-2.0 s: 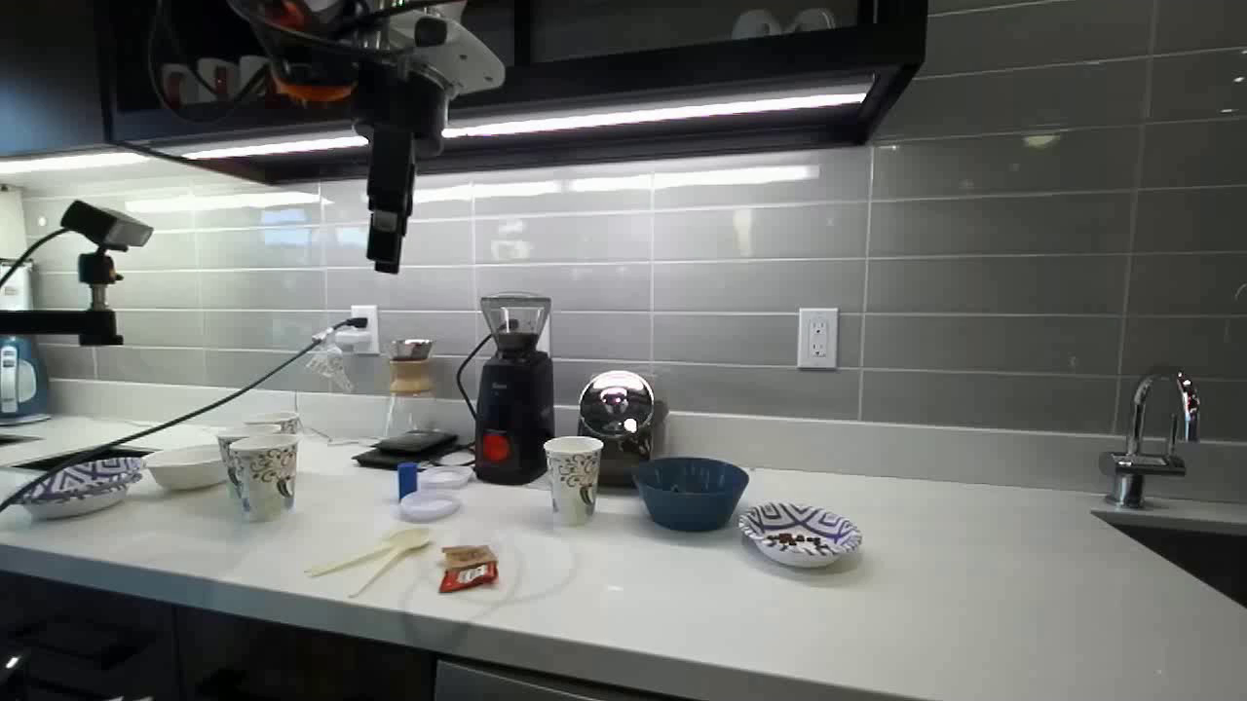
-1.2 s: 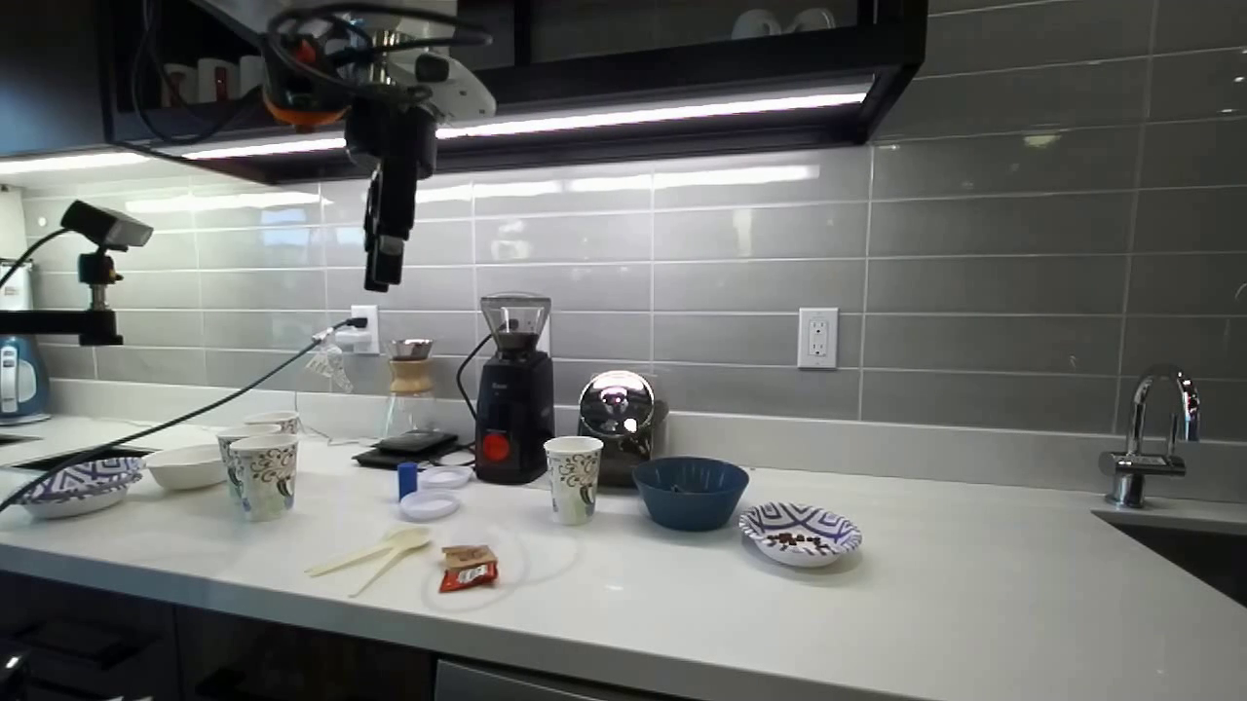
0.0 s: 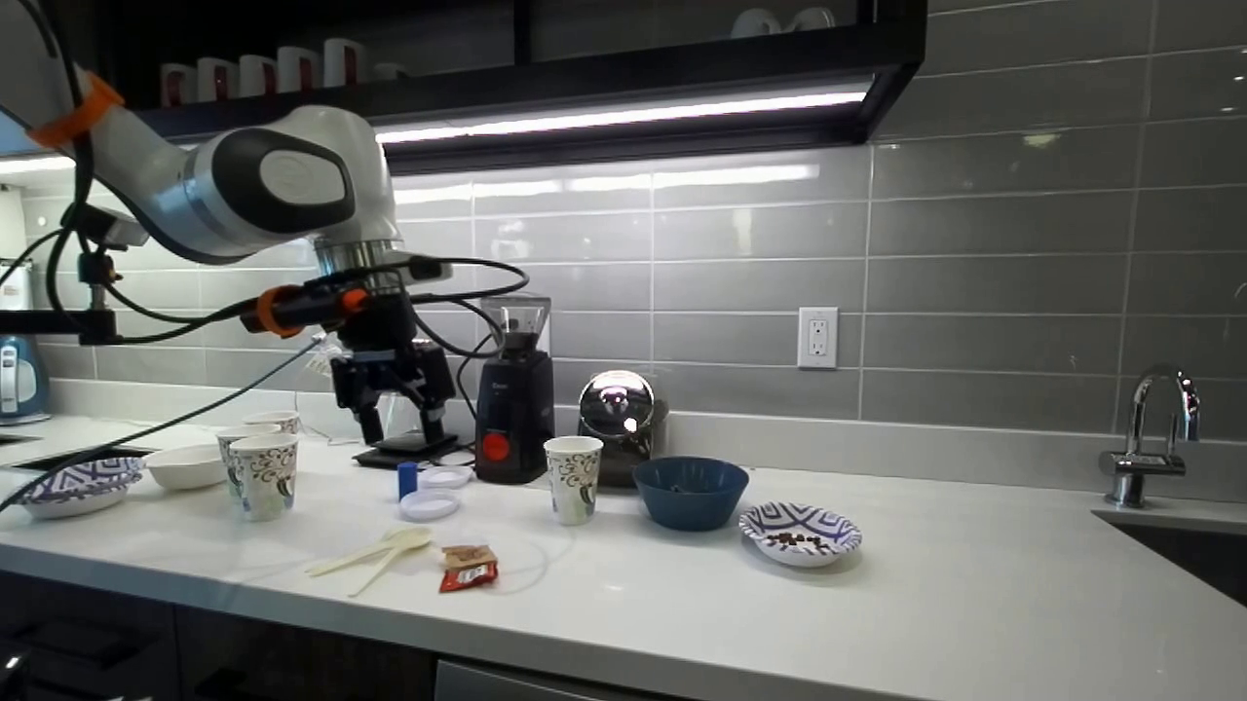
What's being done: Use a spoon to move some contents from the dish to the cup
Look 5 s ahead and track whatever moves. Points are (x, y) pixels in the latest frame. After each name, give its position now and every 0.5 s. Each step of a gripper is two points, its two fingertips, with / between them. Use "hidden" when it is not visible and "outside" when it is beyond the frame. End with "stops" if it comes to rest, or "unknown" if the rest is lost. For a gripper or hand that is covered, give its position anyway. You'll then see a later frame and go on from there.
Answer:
gripper: (435, 440)/(380, 441) (435, 442)/(380, 443) (436, 474)/(377, 470) (409, 528)/(351, 515) (409, 562)/(353, 547) (405, 562)/(377, 555) (408, 558)/(379, 550) (413, 555)/(382, 547) (417, 550)/(388, 542) (419, 552)/(395, 544) (421, 555)/(397, 547)

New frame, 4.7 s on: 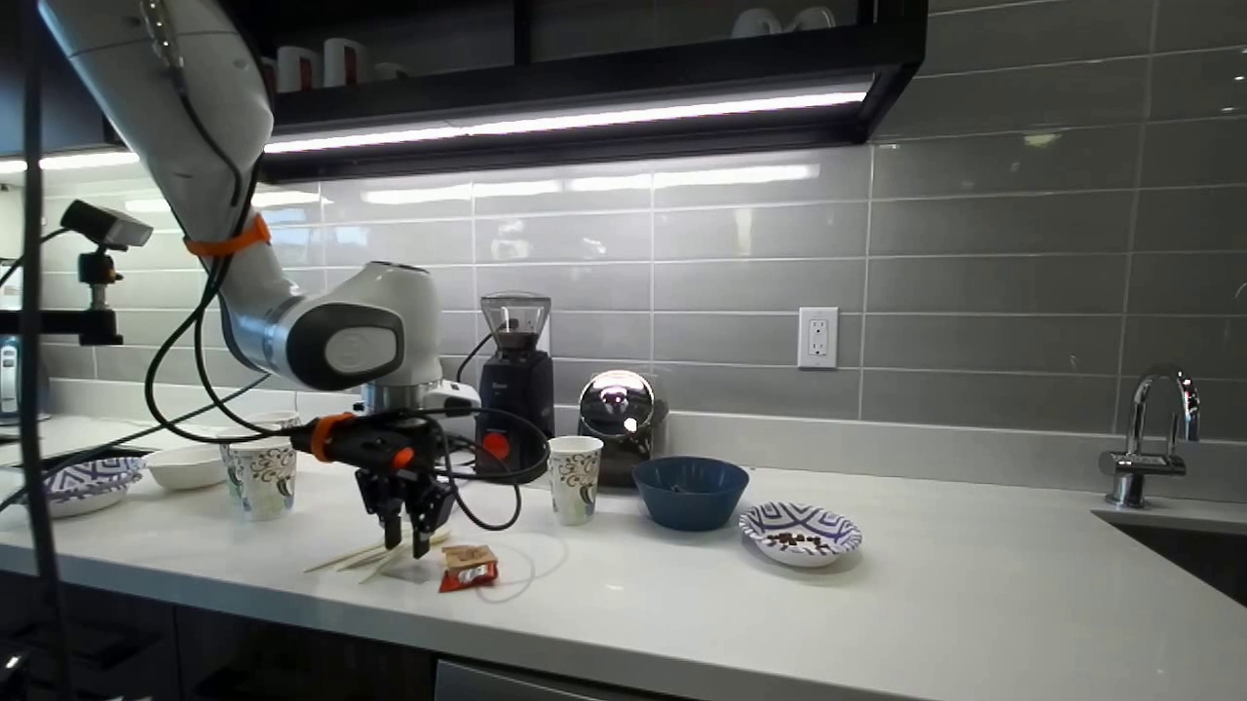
cream plastic spoon: (405, 551) (407, 548) (408, 545) (404, 511) (400, 495) (457, 483) (554, 460) (656, 454) (754, 484) (775, 484) (785, 498)
gripper: (421, 552)/(395, 544) (419, 556)/(400, 549) (413, 552)/(406, 549) (413, 513)/(405, 511) (411, 496)/(403, 495) (414, 499)/(405, 499) (528, 433)/(516, 434) (660, 454)/(647, 455) (761, 489)/(748, 489) (782, 483)/(769, 484) (793, 496)/(780, 496)

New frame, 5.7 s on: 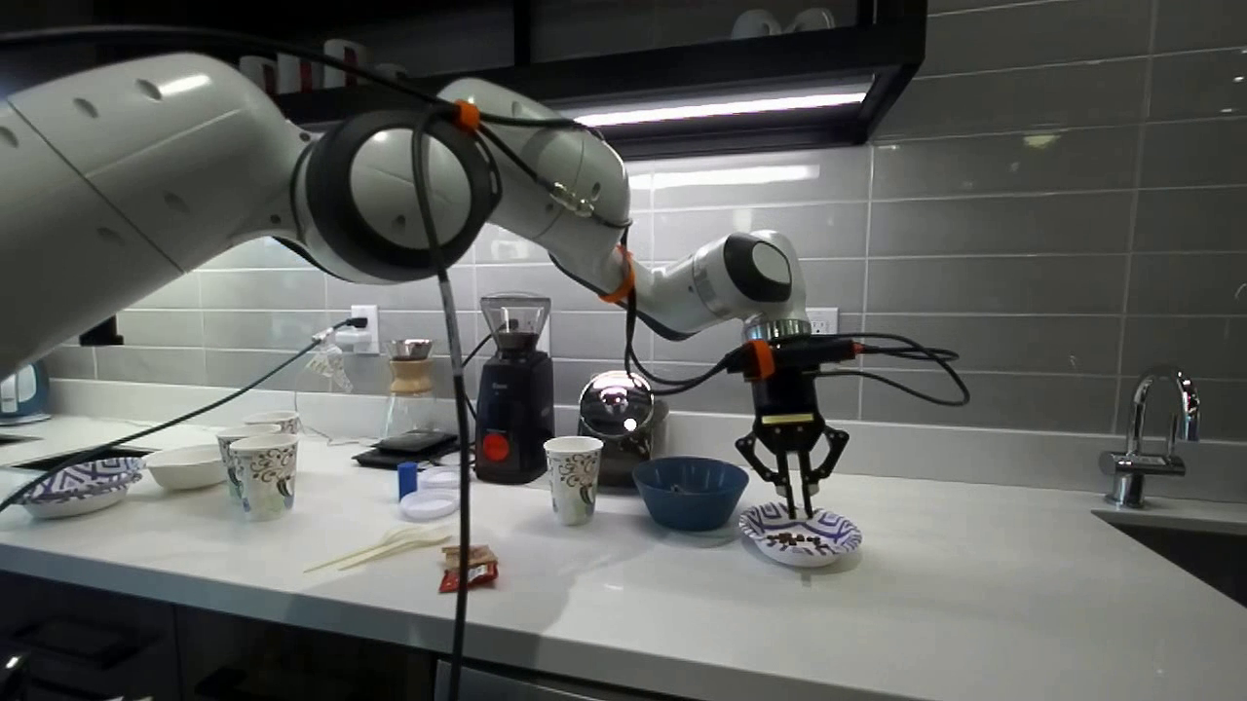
gripper: (808, 518)/(797, 519) (817, 542)/(806, 543) (826, 537)/(805, 539) (851, 492)/(793, 499) (862, 455)/(795, 460) (832, 458)/(766, 449) (858, 463)/(784, 457) (864, 462)/(786, 469) (858, 458)/(780, 468) (837, 479)/(763, 488) (835, 503)/(764, 507)

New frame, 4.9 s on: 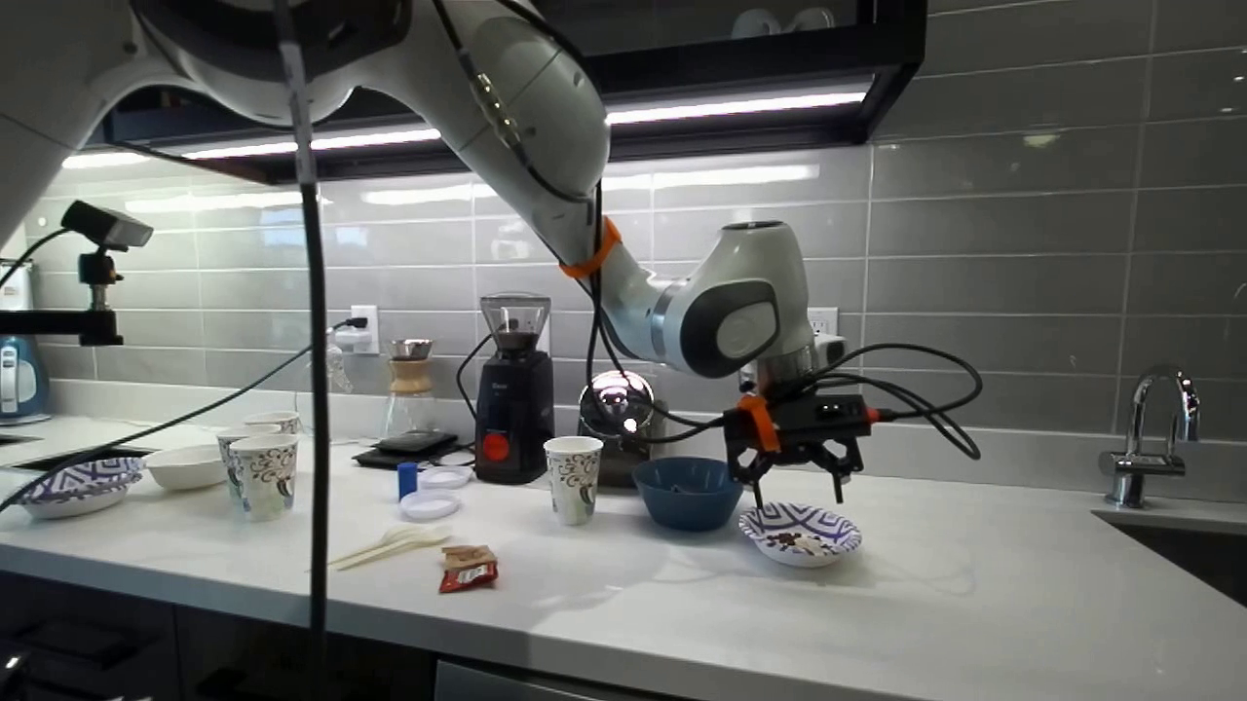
gripper: (835, 500)/(763, 506) (828, 516)/(781, 517) (831, 530)/(785, 528) (824, 544)/(793, 542) (824, 543)/(799, 542) (818, 545)/(805, 545) (815, 538)/(805, 538) (803, 526)/(793, 525) (813, 515)/(802, 515) (815, 525)/(805, 525) (827, 529)/(818, 529)

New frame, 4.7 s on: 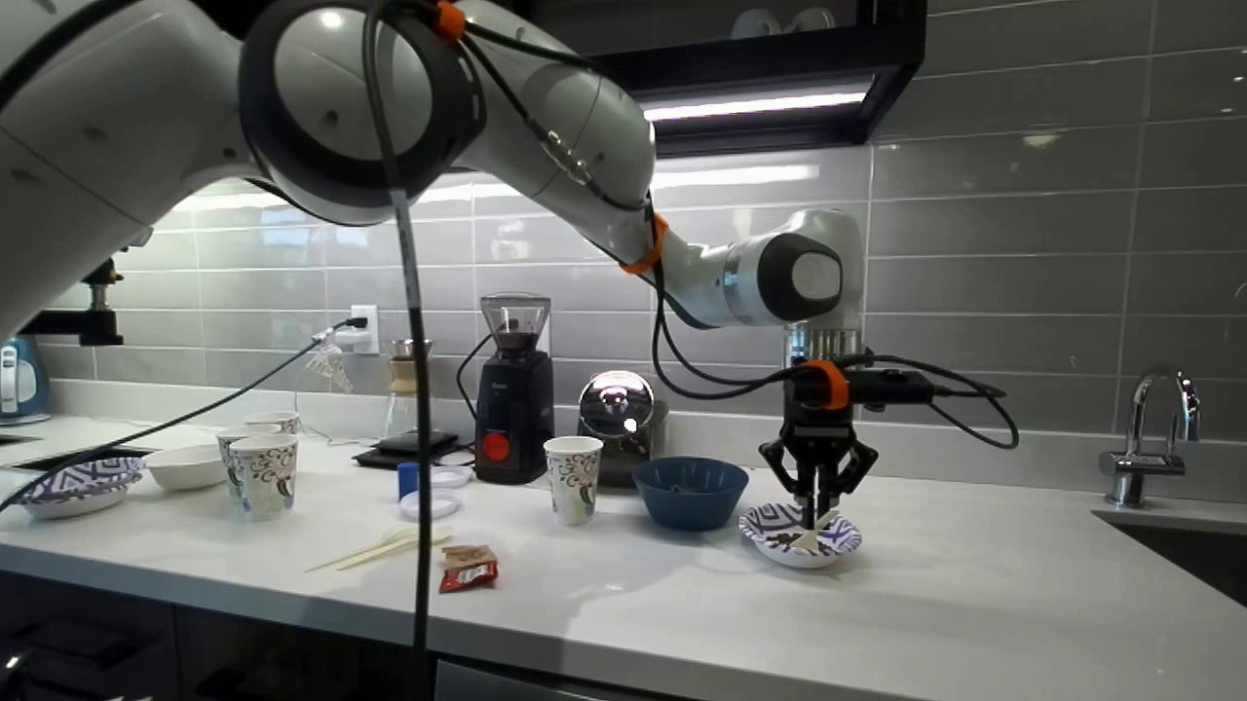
cream plastic spoon: (813, 534) (817, 533) (809, 529) (797, 525) (793, 521) (794, 520) (795, 522) (797, 524) (783, 500) (769, 474) (734, 448)
gripper: (822, 529)/(812, 529) (828, 526)/(818, 526) (820, 524)/(810, 524) (809, 517)/(800, 518) (803, 515)/(795, 517) (806, 515)/(799, 517) (807, 518)/(800, 520) (804, 521)/(797, 523) (811, 512)/(805, 514) (808, 492)/(800, 495) (745, 444)/(738, 446)

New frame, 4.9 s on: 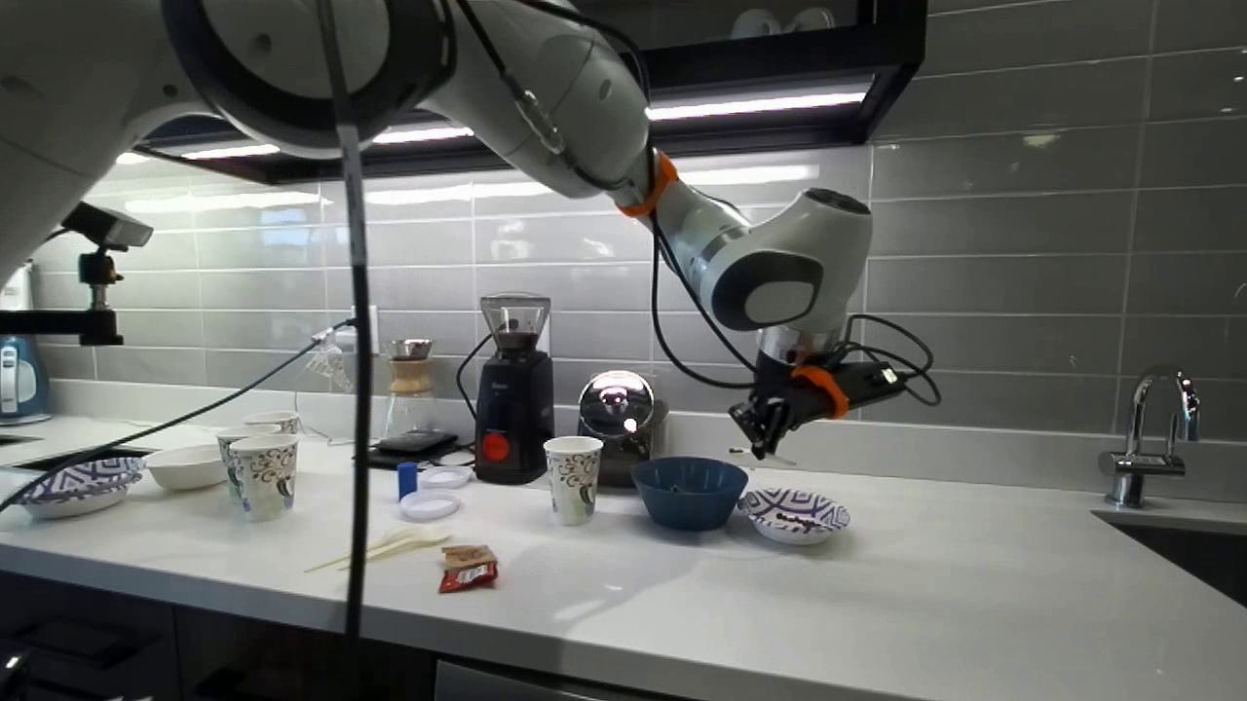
cream plastic spoon: (758, 456) (667, 428) (625, 426) (594, 431) (589, 434) (590, 436) (589, 431) (585, 426) (579, 415) (612, 408) (671, 408)
gripper: (767, 457)/(760, 459) (675, 426)/(668, 427) (598, 426)/(590, 428) (593, 427)/(586, 429) (590, 438)/(583, 440) (589, 439)/(582, 440) (596, 426)/(589, 429) (592, 411)/(587, 414) (583, 404)/(578, 408) (591, 367)/(585, 371) (682, 345)/(674, 351)

